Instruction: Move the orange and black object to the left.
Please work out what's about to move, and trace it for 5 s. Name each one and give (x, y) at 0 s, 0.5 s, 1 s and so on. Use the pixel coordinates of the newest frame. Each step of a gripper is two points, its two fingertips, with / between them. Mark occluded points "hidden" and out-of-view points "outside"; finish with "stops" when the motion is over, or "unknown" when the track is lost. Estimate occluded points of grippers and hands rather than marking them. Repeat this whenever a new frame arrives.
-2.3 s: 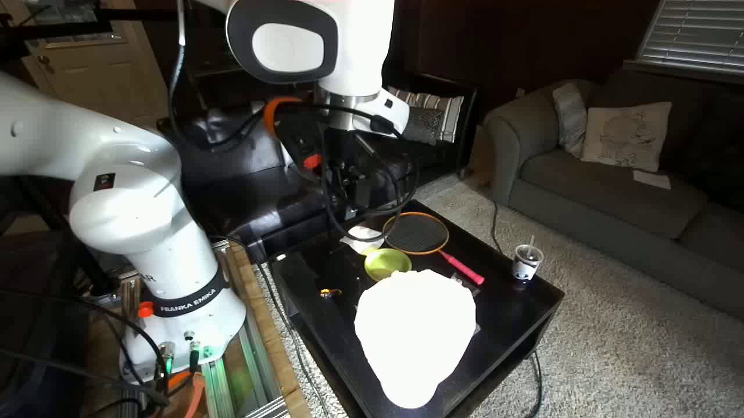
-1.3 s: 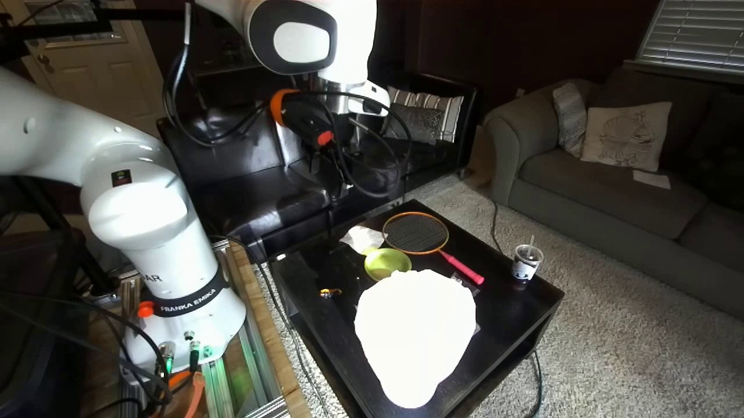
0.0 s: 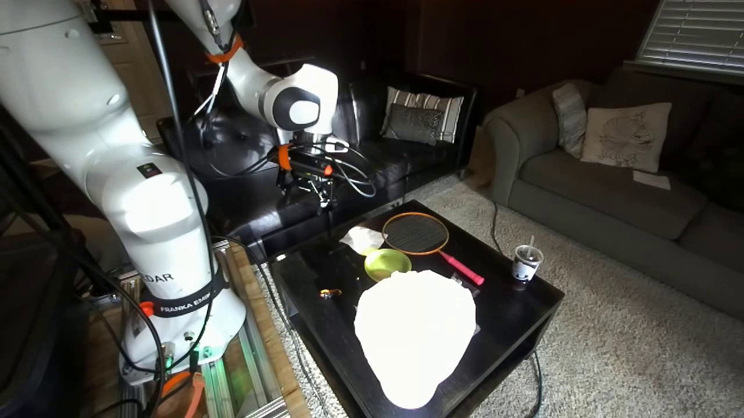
gripper: (321, 212)/(291, 204) (307, 218)/(278, 212) (297, 228)/(270, 223) (298, 232)/(271, 227) (298, 243)/(272, 240) (309, 260)/(284, 257) (320, 272)/(297, 269) (323, 272)/(299, 270) (341, 281)/(317, 280) (343, 286)/(320, 285) (346, 290)/(323, 290)

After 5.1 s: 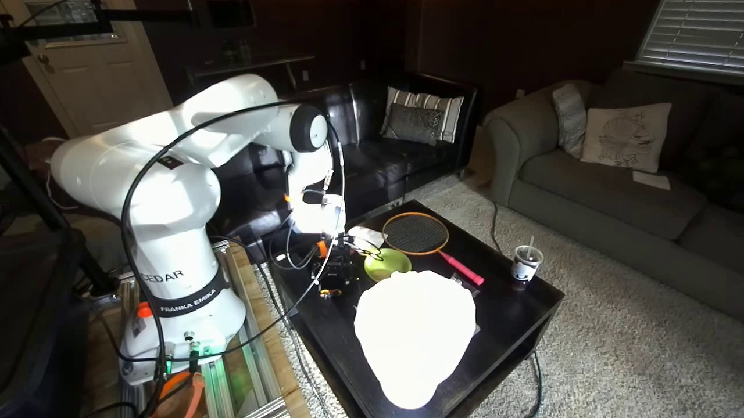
small orange and black tool: (330, 293) (330, 293) (330, 294) (330, 294) (330, 294) (330, 294) (330, 294) (332, 292) (334, 286) (333, 278) (329, 273)
gripper: (346, 290)/(323, 290) (347, 292)/(324, 292) (347, 294)/(324, 294) (346, 294)/(322, 294) (344, 291)/(321, 294) (345, 291)/(321, 295) (345, 293)/(323, 297) (345, 294)/(326, 298) (349, 288)/(330, 288) (344, 283)/(326, 279) (337, 278)/(320, 271)

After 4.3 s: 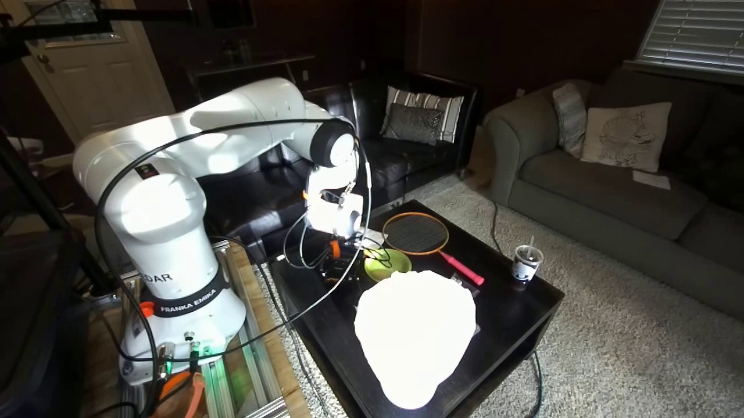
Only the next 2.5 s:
gripper: (347, 285)/(328, 282) (338, 278)/(321, 272) (337, 278)/(320, 271) (338, 279)/(318, 271) (345, 266)/(324, 258) (338, 250)/(316, 242)

